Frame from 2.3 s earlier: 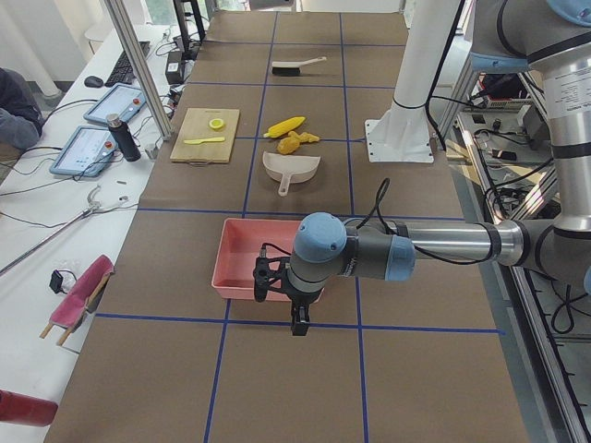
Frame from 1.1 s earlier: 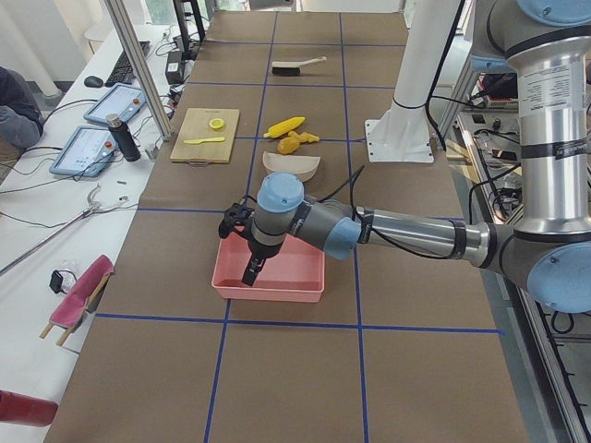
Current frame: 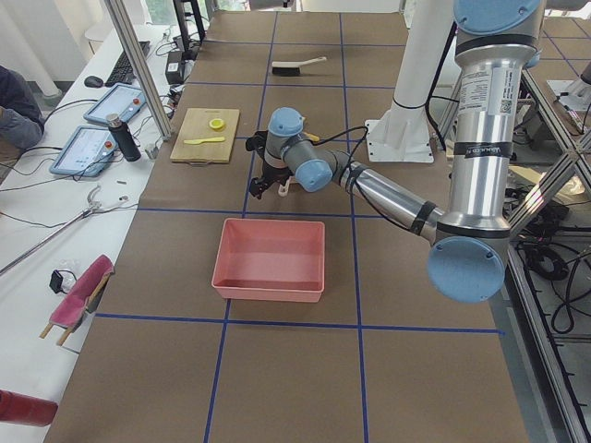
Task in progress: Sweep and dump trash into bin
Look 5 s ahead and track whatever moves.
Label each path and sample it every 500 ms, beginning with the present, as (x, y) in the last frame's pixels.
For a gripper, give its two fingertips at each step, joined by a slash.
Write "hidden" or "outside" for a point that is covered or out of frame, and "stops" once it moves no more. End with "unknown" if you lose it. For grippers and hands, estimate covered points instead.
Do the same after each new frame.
robot's left gripper: (258, 197)/(281, 185) (266, 189)/(292, 185) (277, 176)/(301, 177) (274, 177)/(297, 180) (274, 181)/(297, 184) (275, 184)/(298, 187) (277, 187)/(300, 190) (282, 185)/(304, 188) (280, 186)/(302, 189) stops
robot's right gripper: (290, 11)/(292, 6) (300, 39)/(301, 31) (307, 55)/(306, 47) (313, 63)/(311, 55) (317, 69)/(316, 61) (318, 70)/(317, 64) (318, 71)/(317, 66) (316, 69)/(316, 66) (309, 55)/(309, 53) (311, 56)/(310, 53) (316, 64)/(315, 60)

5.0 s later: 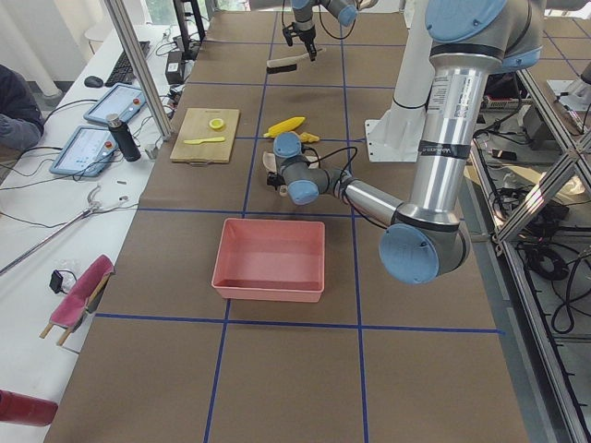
hand brush with black bristles: (290, 63) (292, 78) (294, 92) (296, 104) (297, 113) (297, 121) (297, 126) (297, 132) stops
yellow corn cob: (284, 126) (284, 126) (284, 126) (285, 127) (286, 129) (287, 131) (286, 138) (284, 144) (283, 149) stops
ginger root: (305, 138) (305, 138) (305, 138) (305, 138) (305, 138) (305, 138) (308, 142) (311, 146) stops
robot's left gripper: (278, 188)/(300, 191) (278, 189)/(301, 192) (277, 188)/(299, 191) (275, 188)/(298, 191) (275, 189)/(298, 191) (275, 190)/(297, 192) (273, 190)/(296, 191) (276, 191)/(292, 192) (284, 191)/(285, 191) stops
robot's right gripper: (316, 64)/(314, 60) (317, 74)/(315, 70) (319, 92)/(318, 88) (324, 106)/(322, 101) (323, 118)/(322, 114) (322, 124)/(320, 120) (321, 132)/(320, 129) (323, 136)/(322, 133) (322, 141)/(322, 138) (321, 144)/(321, 142) (321, 145)/(321, 143)

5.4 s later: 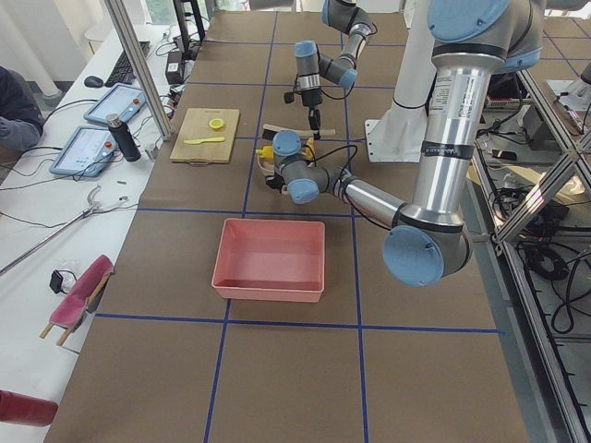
hand brush with black bristles: (292, 134) (292, 118) (298, 118) (306, 129) (308, 140) (303, 138) (297, 135) (278, 100) (268, 70) (275, 51) (284, 45)
beige dustpan: (286, 168) (286, 168) (286, 168) (286, 168) (286, 168) (286, 167) (286, 166) (275, 152) (262, 154) (249, 189) (252, 218)
yellow corn cob: (280, 152) (280, 152) (280, 152) (280, 153) (279, 154) (278, 155) (278, 155) (266, 141) (252, 144) (235, 184) (236, 209)
yellow-brown potato: hidden hidden hidden hidden hidden hidden hidden hidden (262, 157) (253, 195) (253, 221)
ginger root: (308, 148) (308, 148) (308, 148) (307, 150) (304, 155) (303, 156) (302, 156) hidden hidden (268, 185) (272, 197)
robot's left gripper: (285, 191)/(286, 191) (285, 191)/(286, 191) (286, 191)/(286, 191) (286, 192)/(287, 192) (286, 192)/(287, 192) (286, 190)/(287, 190) (286, 189)/(287, 189) (284, 178)/(284, 178) (268, 177)/(269, 177) (270, 217)/(271, 216) (296, 259)/(297, 258)
robot's right gripper: (318, 141)/(319, 139) (318, 119)/(318, 116) (327, 118)/(327, 115) (333, 130)/(332, 126) (331, 141)/(330, 138) (329, 145)/(329, 142) (325, 136)/(325, 133) (307, 105)/(308, 103) (292, 75)/(293, 74) (296, 57)/(297, 56) (320, 49)/(320, 47)

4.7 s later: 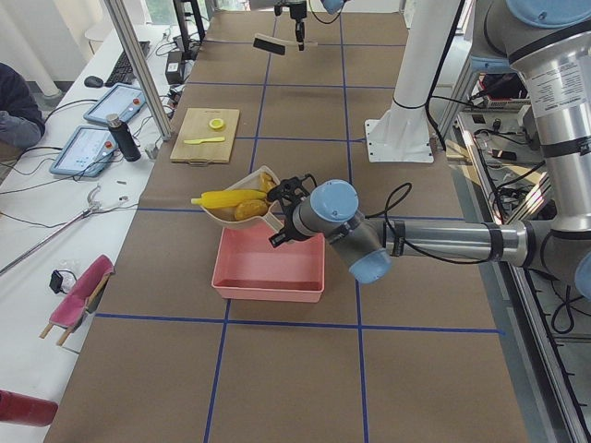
hand brush with black bristles: (278, 44) (288, 45) (298, 45) (307, 45) (306, 48) stops
beige dustpan: (244, 202) (256, 227) (269, 252) (280, 272) (278, 234) (275, 192) (281, 178) (289, 168) (296, 158) stops
yellow corn cob: (229, 198) (240, 215) (250, 232) (261, 249) (262, 247) (263, 241) stops
yellow-brown potato: (250, 209) (255, 228) (261, 247) (262, 260) (252, 259) (243, 260) stops
ginger root: (268, 185) (274, 205) (280, 226) (284, 243) (286, 247) (290, 251) stops
robot's left gripper: (281, 236)/(282, 236) (302, 263)/(303, 263) (318, 286)/(319, 286) (321, 284)/(322, 283) (316, 272)/(317, 271) (299, 220)/(299, 220) (303, 195)/(304, 196) (299, 182)/(300, 182) (295, 176)/(295, 176) (293, 177)/(296, 177) (275, 167)/(299, 169)
robot's right gripper: (305, 54)/(305, 52) (327, 46)/(326, 44) (332, 45)/(332, 43) (331, 49)/(331, 46) (331, 50)/(331, 48) (329, 53)/(329, 51) (329, 55)/(329, 52) (328, 56)/(327, 48) (310, 41)/(311, 34) (297, 26)/(299, 18) (291, 18)/(294, 8)

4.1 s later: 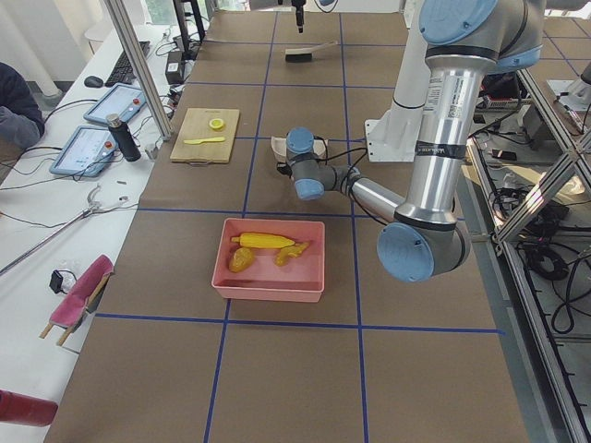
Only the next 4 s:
robot's left gripper: (295, 176)/(295, 177) (288, 175)/(299, 176) (269, 170)/(294, 170) (248, 226)/(271, 211) (261, 288)/(274, 260) (287, 322)/(292, 287) (291, 333)/(294, 296) (292, 335)/(294, 298) (283, 335)/(286, 298)
robot's right gripper: (305, 36)/(306, 29) (294, 24)/(297, 15) (290, 16)/(294, 7) (290, 10)/(292, 2) stops

